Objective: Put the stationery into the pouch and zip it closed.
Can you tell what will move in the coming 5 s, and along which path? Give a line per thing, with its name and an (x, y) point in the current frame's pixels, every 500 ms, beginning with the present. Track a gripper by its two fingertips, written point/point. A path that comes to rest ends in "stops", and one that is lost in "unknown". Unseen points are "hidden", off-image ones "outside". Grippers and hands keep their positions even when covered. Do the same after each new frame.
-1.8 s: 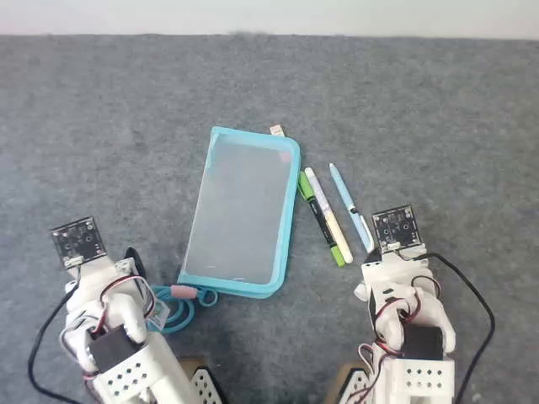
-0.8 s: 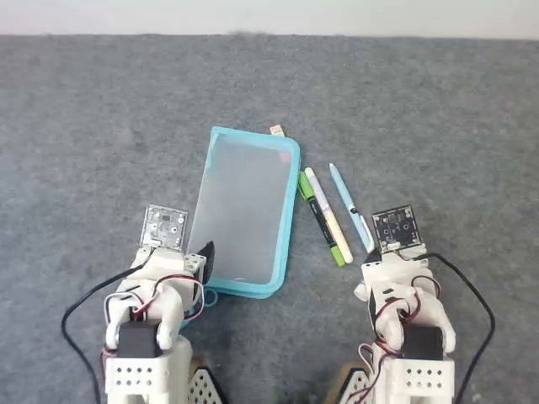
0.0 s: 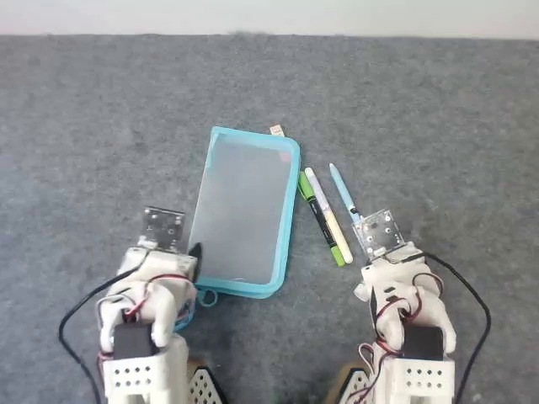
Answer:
blue mesh zipper pouch: (242, 210) (242, 210) (240, 210) (237, 209) (271, 174) (276, 171) (280, 168) stops
green and black marker: (322, 219) (322, 219) (321, 218) (320, 217) (332, 209) stops
lavender and cream highlighter: (328, 215) (328, 215) (328, 215) (328, 215) (344, 210) stops
pink and white eraser: (281, 143) (281, 143) (280, 141) (279, 140) (273, 134) stops
left gripper: (175, 242)/(199, 243) (143, 237)/(159, 236) (143, 237)/(159, 236) (143, 237)/(159, 236) (143, 237)/(159, 236) (139, 238)/(154, 236) (120, 242)/(132, 240) (96, 247)/(106, 244) (100, 245)/(110, 243) stops
right gripper: (389, 247)/(380, 251) (375, 229)/(358, 240) (336, 210)/(315, 222) (297, 190)/(273, 204) (335, 173)/(315, 178) (303, 188)/(282, 202) (275, 200)/(252, 220) (249, 218)/(225, 239) (224, 238)/(203, 260) (211, 241)/(194, 261) (211, 243)/(202, 256)

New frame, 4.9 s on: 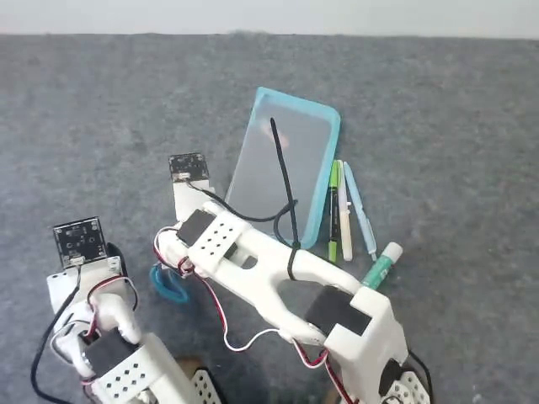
blue mesh zipper pouch: (280, 168) (286, 167) (292, 165) (297, 165) (298, 173) (295, 175) (295, 175) (295, 174) (292, 171) (287, 167) (284, 165)
green and black marker: (334, 210) (338, 207) (343, 204) (349, 202) (360, 205) (364, 202) (364, 202) (364, 202) (367, 202) (373, 201) (377, 200)
left gripper: (100, 245)/(110, 242) (104, 244)/(115, 242) (109, 244)/(119, 242) (112, 243)/(122, 242) (112, 243)/(122, 242) (112, 243)/(122, 242) (113, 243)/(123, 242) (113, 243)/(123, 242) (136, 234)/(158, 238) (176, 219)/(216, 232) (206, 206)/(261, 226)
right gripper: (205, 243)/(195, 257) (237, 244)/(228, 255) (270, 244)/(261, 254) (301, 245)/(291, 253) (322, 245)/(311, 254) (320, 252)/(308, 262) (314, 252)/(299, 272) (320, 244)/(308, 256) (313, 235)/(304, 243) (297, 228)/(289, 235) (285, 222)/(277, 229)

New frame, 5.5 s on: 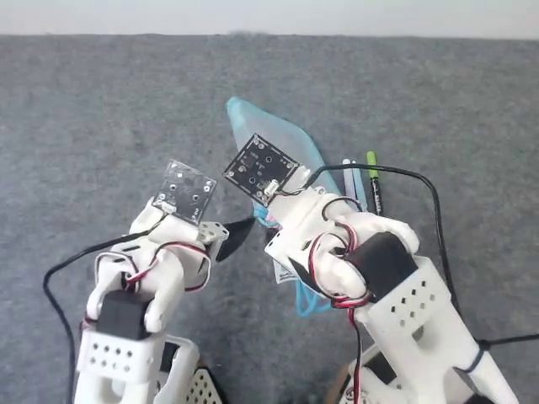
blue mesh zipper pouch: (290, 167) (288, 167) (288, 167) (295, 174) (303, 181) (306, 183) (306, 183) (306, 183) (306, 183) (304, 166) (305, 157)
left gripper: (200, 201)/(256, 217) (208, 207)/(265, 229) (212, 205)/(262, 219) (197, 198)/(257, 209) (183, 192)/(251, 200) (156, 196)/(225, 198) (121, 206)/(185, 202) (86, 216)/(144, 206) (79, 218)/(136, 207) stops
right gripper: (289, 224)/(280, 231) (283, 226)/(275, 233) (280, 224)/(272, 231) (304, 224)/(288, 237) (327, 223)/(304, 242) (331, 230)/(306, 253) (322, 241)/(298, 267) (313, 253)/(290, 282) (308, 254)/(287, 279) (307, 232)/(289, 249) (306, 215)/(287, 231)

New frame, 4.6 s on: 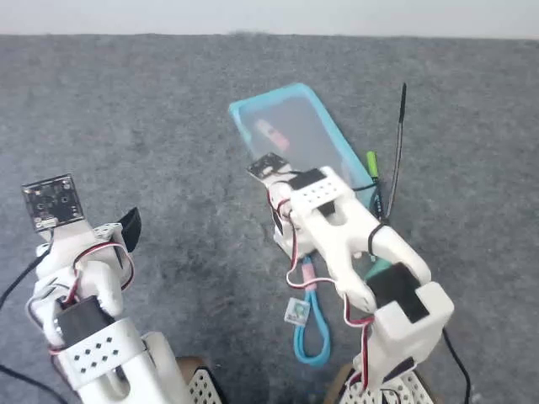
blue mesh zipper pouch: (304, 162) (305, 156) (305, 156) (305, 156) (303, 162) (302, 169) (301, 176) (305, 177) (310, 178) (309, 183) (296, 186)
green and black marker: (377, 200) (377, 200) (377, 200) (377, 200) (377, 200) (377, 200) (377, 200) (377, 200) (378, 200) (383, 202) (388, 204)
lavender and cream highlighter: (354, 208) (353, 205) (353, 205) (353, 205) (353, 205) (353, 205) (353, 205) (353, 205) (355, 206) (364, 207) (370, 209)
light blue pen: (364, 210) (364, 210) (364, 210) (364, 210) (364, 210) (364, 210) (364, 210) (364, 210) (365, 211) (372, 212) (376, 214)
left gripper: (79, 218)/(136, 207) (79, 218)/(136, 207) (79, 218)/(136, 207) (79, 218)/(136, 207) (119, 210)/(180, 208) (158, 203)/(223, 209) (198, 195)/(267, 210) (212, 196)/(273, 212) (224, 197)/(271, 210) (226, 192)/(240, 195) (224, 177)/(232, 178)
right gripper: (307, 227)/(290, 242) (306, 212)/(286, 228) (310, 238)/(291, 256) (307, 250)/(296, 259) (300, 241)/(290, 250) (293, 233)/(284, 241) (286, 224)/(277, 231) (294, 230)/(285, 238) (300, 239)/(291, 247) (304, 255)/(295, 262) (323, 243)/(313, 255)

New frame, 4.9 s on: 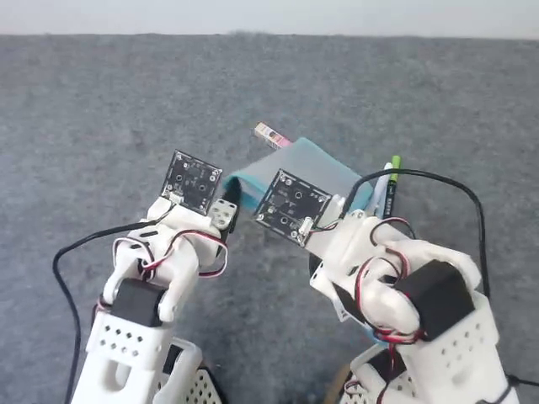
blue mesh zipper pouch: (299, 187) (283, 184) (266, 181) (250, 178) (221, 173) stops
green and white glue stick: hidden hidden hidden hidden (379, 270) (379, 270) (375, 284) (392, 242) (400, 218) (397, 222) (402, 221)
pink and white eraser: (272, 136) (267, 133) (261, 129) (256, 125) stops
left gripper: (227, 177)/(235, 178) (214, 178)/(222, 180) (202, 180)/(210, 183) (190, 182)/(197, 185) (157, 183)/(165, 186) (157, 183)/(165, 186) (157, 183)/(165, 186) (157, 183)/(165, 186) (157, 183)/(165, 186) (157, 183)/(165, 186) (162, 183)/(170, 187)
right gripper: (322, 246)/(313, 254) (328, 233)/(311, 260) (334, 220)/(308, 265) (340, 207)/(305, 271) (388, 185)/(358, 198) (382, 237)/(355, 254) (382, 262)/(358, 271) (402, 217)/(380, 219) (412, 194)/(390, 193) (408, 212)/(387, 212) (411, 223)/(391, 223)

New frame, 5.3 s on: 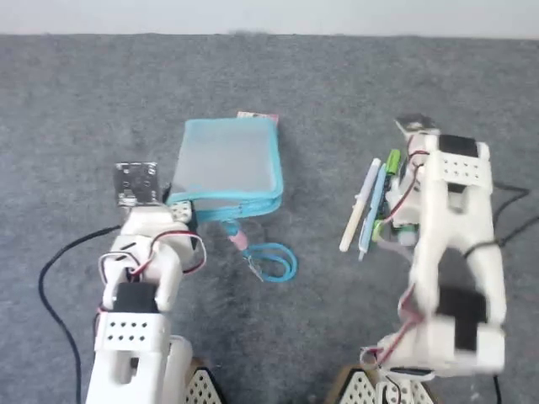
blue mesh zipper pouch: (227, 169) (247, 172) (254, 173) (265, 174) (269, 173) (274, 168) (283, 168) (281, 166) (272, 166) (259, 167) (259, 167)
green and white glue stick: (408, 218) (316, 234) (276, 241) (279, 232) (290, 228) (295, 222) (288, 209) hidden (257, 140) stops
pink and white eraser: (258, 119) (258, 119) (258, 119) (258, 119) (258, 114) (257, 109) hidden (256, 103) hidden (256, 103) (256, 103)
left gripper: (169, 184)/(177, 188) (189, 184)/(196, 187) (199, 182)/(205, 186) (215, 184)/(222, 189) (227, 191)/(235, 194) (234, 191)/(241, 194) (235, 191)/(242, 195) (232, 191)/(239, 195) (221, 188)/(229, 191) (198, 185)/(205, 189) (198, 185)/(205, 189)
right gripper: (418, 210)/(398, 210) (328, 230)/(312, 240) (290, 237)/(275, 252) (295, 232)/(282, 247) (308, 229)/(296, 245) (316, 224)/(304, 240) (303, 208)/(289, 223) (297, 198)/(280, 215) (330, 188)/(303, 207) (387, 211)/(360, 217) (387, 229)/(365, 234)

